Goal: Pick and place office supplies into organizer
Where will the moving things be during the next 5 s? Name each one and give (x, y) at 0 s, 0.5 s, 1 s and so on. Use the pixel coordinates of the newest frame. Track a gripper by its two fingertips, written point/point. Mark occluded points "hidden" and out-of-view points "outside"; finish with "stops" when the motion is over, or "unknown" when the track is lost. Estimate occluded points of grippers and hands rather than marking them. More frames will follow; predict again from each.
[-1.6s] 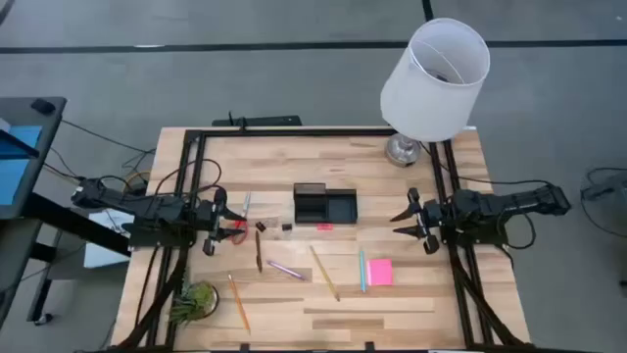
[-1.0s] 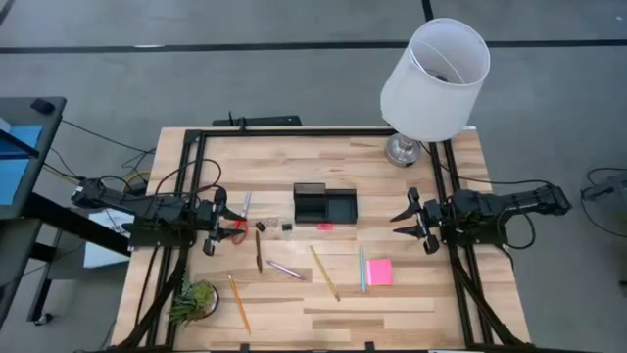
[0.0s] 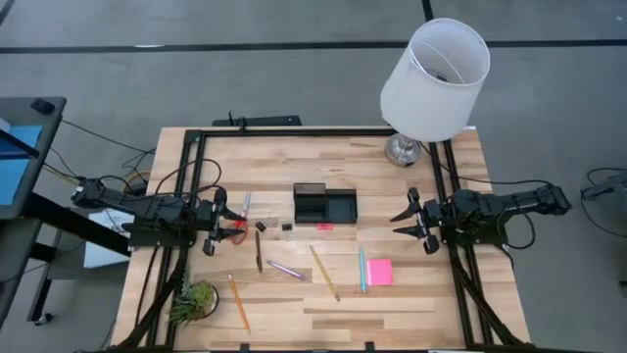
robot's left gripper: (247, 221)/(245, 231) (247, 221)/(245, 231) (247, 221)/(245, 231) (247, 221)/(245, 231) (247, 217)/(245, 227) (248, 211)/(247, 219) (251, 211)/(254, 218) (247, 233)/(250, 239) (241, 239)/(245, 244) (244, 239)/(245, 241) (254, 220)/(254, 220)

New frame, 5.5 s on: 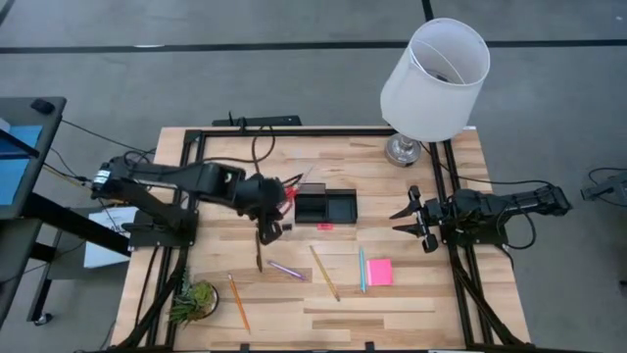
red-handled scissors: (293, 193) (305, 205) (309, 186) (282, 209) (287, 205) (298, 202) (303, 201) stops
robot's left gripper: (283, 215)/(283, 215) (291, 227)/(291, 227) (297, 210)/(298, 210) (286, 218)/(286, 218) (290, 215)/(291, 215) (303, 204)/(306, 204) (305, 190)/(308, 189) (298, 166)/(299, 170) (272, 169)/(273, 175) (264, 194)/(264, 201) (264, 195)/(264, 201)
robot's right gripper: (392, 228)/(390, 219) (395, 225)/(394, 215) (378, 224)/(377, 213) (351, 216)/(351, 206) (350, 211)/(350, 201) (352, 213)/(351, 203) (352, 216)/(351, 206) (347, 214)/(347, 201) (328, 214)/(327, 198) (303, 210)/(300, 196) (301, 212)/(298, 204)

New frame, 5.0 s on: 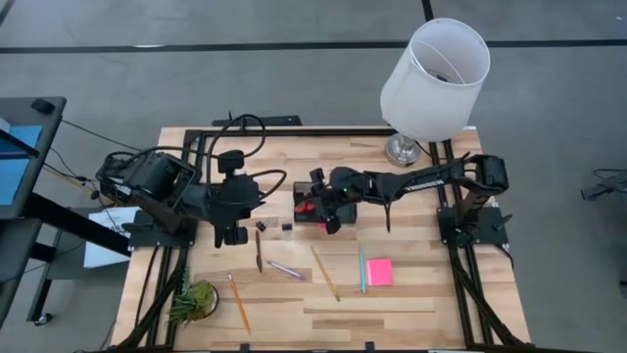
red-handled scissors: (306, 205) (302, 187) (305, 177) (307, 181) (314, 178) (313, 178) (313, 178) (312, 177) (315, 181) stops
pink eraser: (324, 227) (324, 227) (325, 228) (325, 228) (325, 228) (325, 228) (320, 227) (312, 226) stops
robot's left gripper: (264, 195)/(264, 201) (264, 195)/(265, 201) (264, 197)/(264, 203) (264, 197)/(264, 203) (263, 199)/(264, 205) (264, 198)/(264, 205) (264, 198)/(264, 204) (264, 199)/(264, 205) (268, 213)/(270, 219) (256, 255)/(260, 258) (250, 248)/(254, 250)
robot's right gripper: (301, 211)/(298, 203) (294, 184)/(294, 181) (298, 175)/(298, 172) (300, 180)/(301, 173) (307, 179)/(308, 164) (339, 228)/(337, 219) (338, 241)/(338, 240) (336, 218)/(336, 218) (335, 228)/(335, 228) (348, 204)/(348, 204) (350, 210)/(350, 210)

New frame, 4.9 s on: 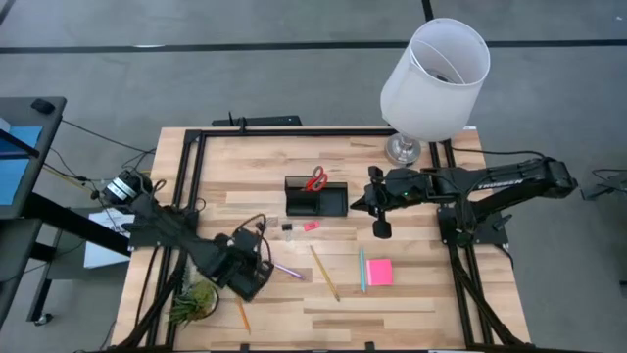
robot's left gripper: (254, 252)/(258, 254) (247, 230)/(257, 234) (254, 235)/(264, 239) (254, 233)/(264, 237) (253, 236)/(262, 240) (258, 236)/(267, 239) (262, 237)/(263, 237) (286, 230)/(287, 231) (284, 173)/(285, 174) (304, 162)/(304, 162) (320, 150)/(320, 151)

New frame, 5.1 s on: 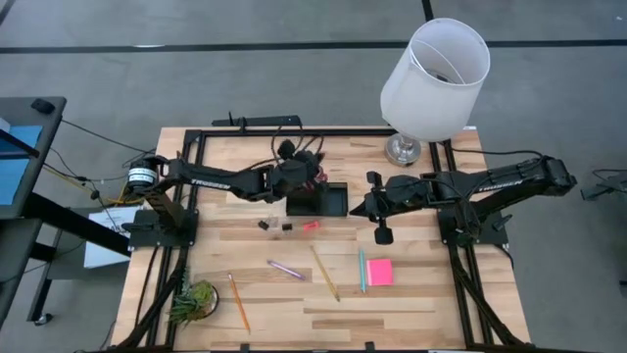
robot's left gripper: (323, 155)/(323, 155) (315, 165)/(316, 166) (315, 167)/(318, 171) (324, 165)/(328, 171) (269, 177)/(273, 184) (259, 220)/(264, 225) (269, 244)/(272, 250) (277, 259)/(279, 266) (281, 255)/(282, 263) (285, 263)/(284, 271) (280, 256)/(278, 264)
robot's right gripper: (350, 214)/(350, 214) (350, 214)/(350, 214) (349, 201)/(349, 201) (351, 191)/(351, 190) (356, 209)/(356, 209) (344, 222)/(344, 222) stops

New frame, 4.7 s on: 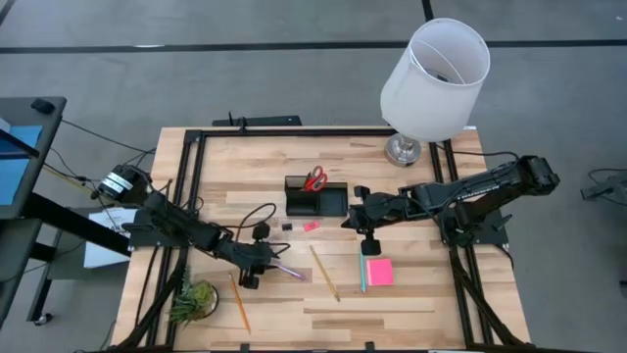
purple pen: (286, 270) (286, 270) (286, 270) (287, 268) (290, 268) (293, 264) (292, 225) hidden hidden hidden hidden
robot's left gripper: (281, 260)/(279, 267) (279, 258)/(277, 265) (284, 263)/(282, 270) (286, 264)/(285, 271) (288, 270)/(288, 271) (295, 263)/(295, 264) (290, 212)/(290, 213) (288, 177)/(287, 178) (287, 181)/(285, 182) (287, 181)/(283, 185) (291, 177)/(290, 184)
robot's right gripper: (342, 227)/(342, 227) (342, 226)/(342, 226) (342, 226)/(342, 226) (342, 226)/(342, 226) (342, 226)/(342, 226) (340, 226)/(340, 225) (353, 243)/(353, 243) (364, 263)/(364, 263) stops

